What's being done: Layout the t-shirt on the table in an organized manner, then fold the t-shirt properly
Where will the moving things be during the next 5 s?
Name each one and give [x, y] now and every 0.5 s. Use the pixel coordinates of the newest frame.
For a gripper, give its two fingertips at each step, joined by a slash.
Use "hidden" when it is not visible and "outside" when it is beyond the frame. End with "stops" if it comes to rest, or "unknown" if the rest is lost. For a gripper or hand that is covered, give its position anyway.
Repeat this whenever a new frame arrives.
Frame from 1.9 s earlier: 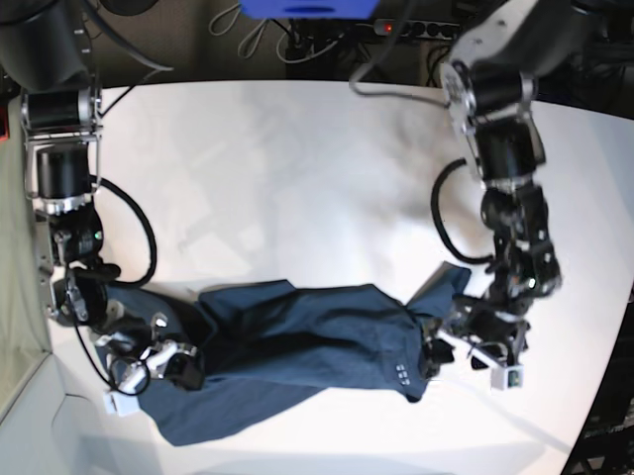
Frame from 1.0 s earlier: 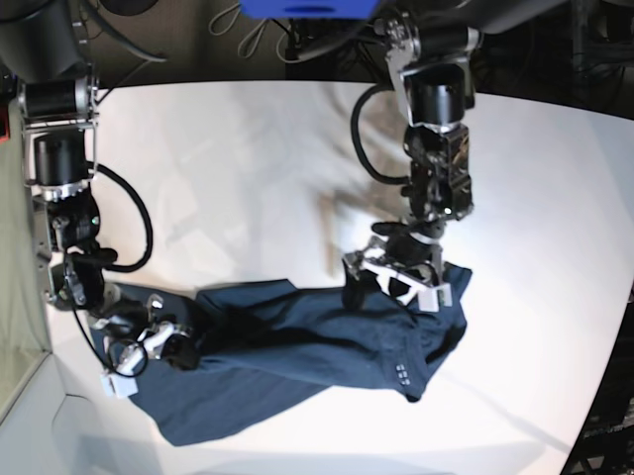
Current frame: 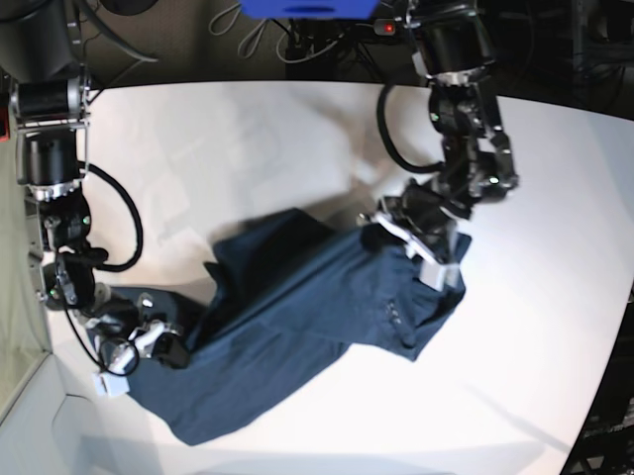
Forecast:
dark blue t-shirt: [287, 319] [292, 294] [292, 276] [285, 269] [279, 262] [277, 259] stops
robot's left gripper: [368, 247]/[366, 247] [412, 207]/[411, 207] [333, 124]/[332, 124] [324, 115]/[312, 103] [352, 156]/[325, 121] [464, 266]/[435, 259] [439, 253]/[439, 253] [291, 145]/[291, 145] [380, 260]/[380, 260] [427, 241]/[426, 241] [416, 276]/[416, 276]
robot's right gripper: [185, 366]/[183, 366] [203, 346]/[202, 346] [203, 266]/[202, 267] [190, 221]/[167, 234] [142, 245]/[110, 251] [225, 215]/[195, 224] [258, 182]/[257, 183] [244, 196]/[244, 197] [239, 196]/[239, 197] stops

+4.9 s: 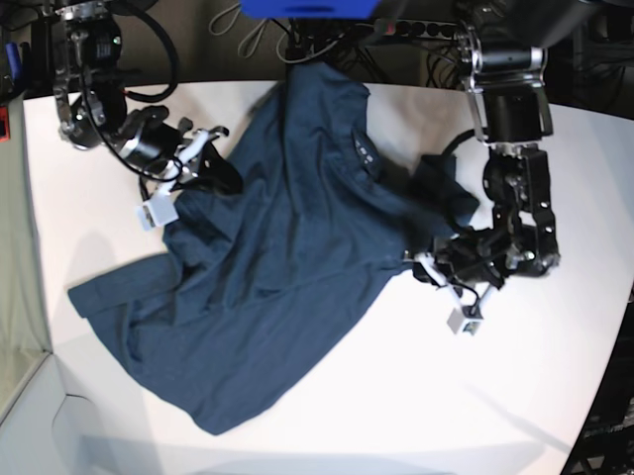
dark blue t-shirt: [274, 257] [274, 257] [276, 254] [271, 246] [263, 240] [263, 240] [269, 240] [299, 240] [303, 231] [285, 231] [284, 232]
robot's left gripper: [417, 274]/[416, 274] [408, 265]/[408, 265] [424, 281]/[424, 281] [443, 291]/[443, 291] [458, 328]/[458, 328] [316, 354]/[316, 354] [342, 314]/[342, 313] [405, 293]/[405, 293] [416, 193]/[416, 193] [428, 269]/[428, 269] [412, 316]/[412, 316]
robot's right gripper: [239, 193]/[238, 194] [239, 192]/[238, 192] [251, 156]/[250, 156] [193, 175]/[193, 176] [120, 228]/[120, 228] [154, 215]/[153, 215] [164, 193]/[163, 193] [261, 163]/[260, 163] [174, 224]/[174, 224] [108, 267]/[107, 267] [248, 163]/[247, 163]

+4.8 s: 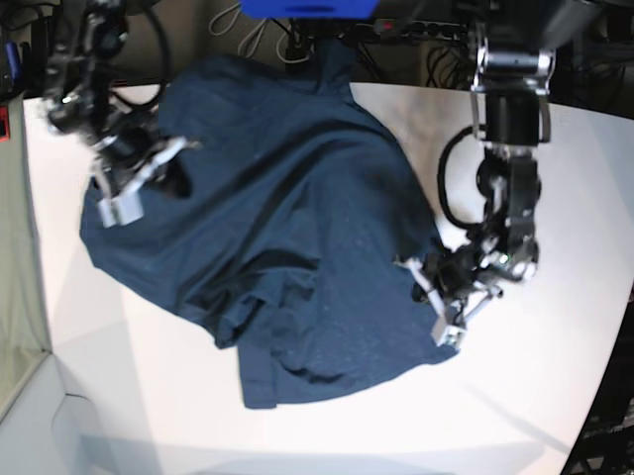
dark blue t-shirt: [284, 232] [284, 232] [289, 252] [321, 246] [353, 231] [357, 230] [358, 230] [358, 231] [358, 231] [358, 231] [356, 241]
robot's left gripper: [415, 300]/[415, 300] [417, 303]/[417, 303] [463, 236]/[462, 236] [527, 190]/[527, 190] [554, 188]/[514, 175] [604, 134]/[559, 128] [584, 131]/[539, 128] [557, 149]/[539, 149] [543, 152]/[542, 152] [546, 160]/[545, 160] [546, 163]/[545, 163]
robot's right gripper: [197, 192]/[196, 192] [258, 146]/[257, 146] [191, 222]/[190, 222] [159, 287]/[158, 287] [226, 185]/[207, 195] [242, 128]/[213, 142] [242, 119]/[214, 133] [242, 112]/[214, 126] [277, 90]/[250, 107] [279, 91]/[253, 105] [264, 106]/[263, 106]

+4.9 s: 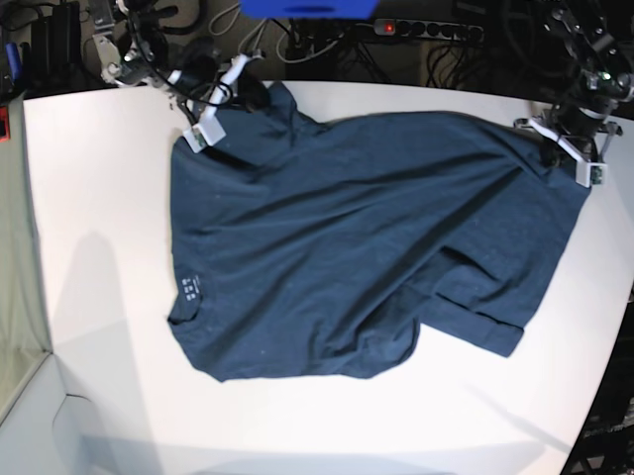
dark blue t-shirt: [358, 232] [348, 277] [342, 342] [334, 402] [303, 391] [302, 357] [315, 335] [318, 322] stops
robot's left gripper: [547, 163]/[545, 163] [574, 233]/[573, 233] [578, 383]/[576, 383] outside outside outside [501, 452]/[500, 452] [504, 458]/[477, 461] [521, 321]/[492, 322] [513, 278]/[486, 283] [517, 274]/[491, 280]
robot's right gripper: [264, 105]/[263, 105] [253, 165]/[251, 166] [179, 391]/[176, 392] outside outside outside outside outside [153, 391]/[123, 388] [177, 279]/[144, 285] [176, 235]/[144, 241]

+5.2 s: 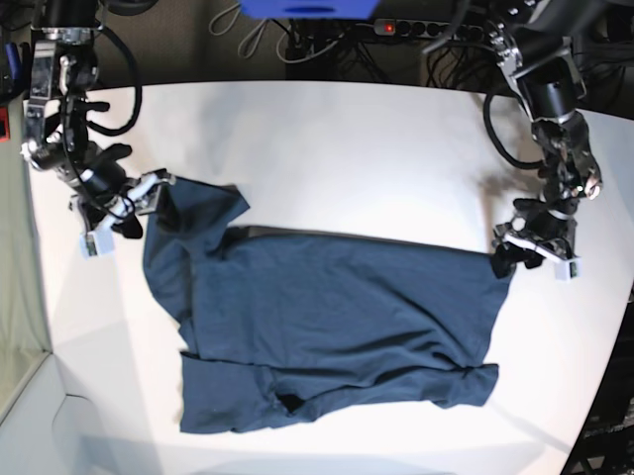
dark blue t-shirt: [319, 317] [319, 317] [328, 312] [335, 306] [335, 310] [328, 314] stops
robot's left gripper: [523, 270]/[497, 276] [481, 275]/[480, 276] [503, 268]/[501, 268] [528, 273]/[526, 273] [531, 257]/[530, 258] [486, 336]/[473, 338] [491, 354]/[460, 359] [520, 305]/[492, 314] [490, 300]/[461, 305] [468, 312]/[439, 315] [445, 323]/[435, 324]
robot's right gripper: [176, 230]/[144, 235] [176, 206]/[148, 206] [211, 195]/[210, 195] [139, 240]/[137, 240] [97, 299]/[96, 299] [136, 324]/[135, 324] [125, 320]/[124, 320] [127, 315]/[126, 315] [129, 308]/[128, 308] [130, 304]/[129, 304] [130, 303]/[129, 303]

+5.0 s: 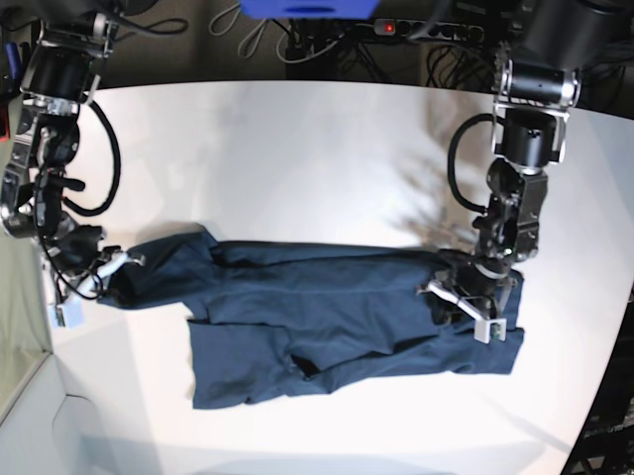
dark blue t-shirt: [327, 315] [327, 315] [338, 290] [350, 264] [336, 281] [284, 361] [233, 440] [270, 391] [288, 298] [286, 260] [284, 252]
robot's left gripper: [445, 323]/[435, 324] [437, 331]/[435, 331] [542, 282]/[541, 282] [560, 185]/[559, 186] [577, 298]/[576, 299] outside outside [498, 437]/[497, 437] [495, 242]/[494, 242] [490, 161]/[480, 160] [539, 173]/[518, 172]
robot's right gripper: [130, 303]/[129, 303] [130, 303]/[129, 303] [121, 294]/[120, 294] [144, 192]/[143, 192] [113, 274]/[111, 274] outside outside [18, 390]/[17, 390] [105, 189]/[104, 189] [115, 114]/[111, 115] [97, 93]/[78, 96]

